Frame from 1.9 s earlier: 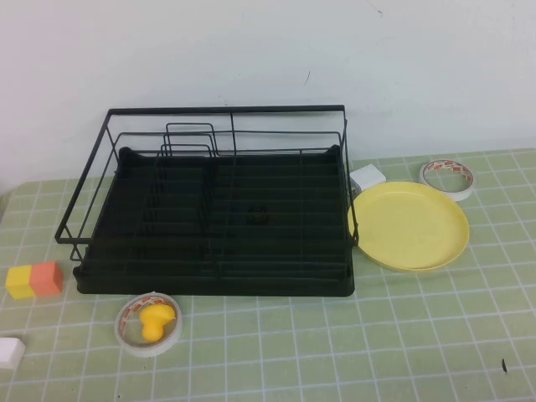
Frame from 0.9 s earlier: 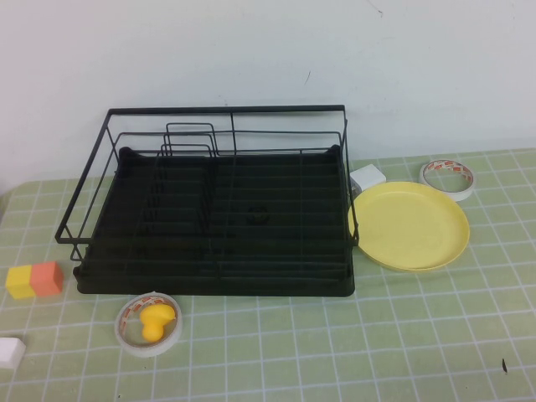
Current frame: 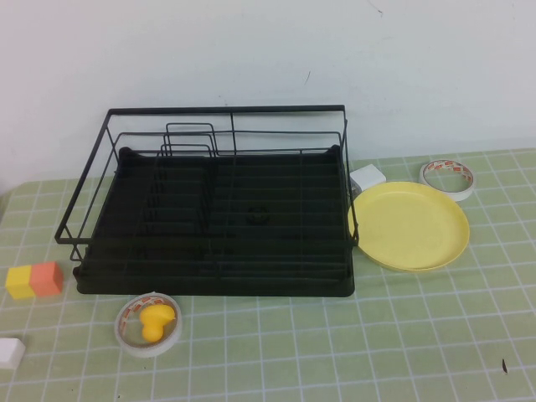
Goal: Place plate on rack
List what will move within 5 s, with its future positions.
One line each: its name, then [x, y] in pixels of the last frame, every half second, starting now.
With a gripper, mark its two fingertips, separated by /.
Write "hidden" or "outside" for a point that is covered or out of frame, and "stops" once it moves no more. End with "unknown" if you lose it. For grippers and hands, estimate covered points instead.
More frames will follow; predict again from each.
yellow plate: [409, 225] [409, 225] [409, 225] [409, 225] [409, 225] [409, 225] [410, 227] [412, 232] [410, 165] [334, 142] [175, 232]
robot's left gripper: outside outside outside [32, 315]/[32, 315] [27, 308]/[27, 308] [24, 306]/[24, 306] [24, 308]/[24, 308] [37, 324]/[37, 324] [127, 307]/[128, 306] [113, 287]/[139, 263] [110, 283]/[137, 263]
robot's right gripper: outside outside outside [503, 257]/[503, 257] [472, 233]/[480, 231] [461, 224]/[480, 221] [451, 238]/[469, 236] [455, 238]/[457, 238] [499, 159]/[499, 159] [402, 102]/[402, 102] [224, 188]/[225, 187]

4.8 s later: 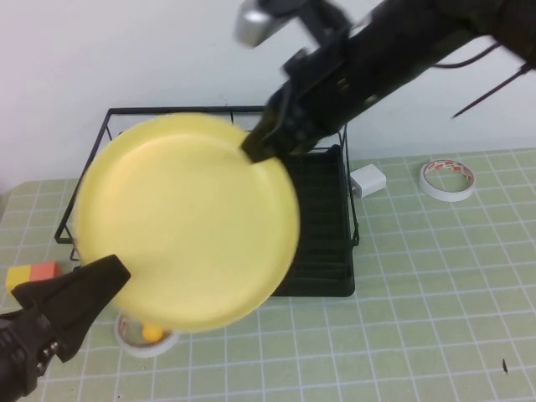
yellow plate: [186, 222] [154, 253] [127, 229] [138, 151] [175, 136] [182, 151] [184, 154] [185, 157] stops
robot's left gripper: [113, 286]/[139, 263] [97, 265]/[104, 264] [65, 216]/[77, 223] [123, 109]/[128, 120] [172, 100]/[174, 108] [180, 121]/[183, 129] [175, 91]/[186, 119] outside [57, 150]/[57, 150] [35, 279]/[35, 279] [39, 317]/[39, 317]
robot's right gripper: [254, 165]/[255, 165] [206, 191]/[206, 190] [216, 138]/[219, 102] [345, 52]/[345, 51] [391, 180]/[391, 179] [396, 182]/[397, 182] [444, 168]/[444, 168] outside outside outside outside

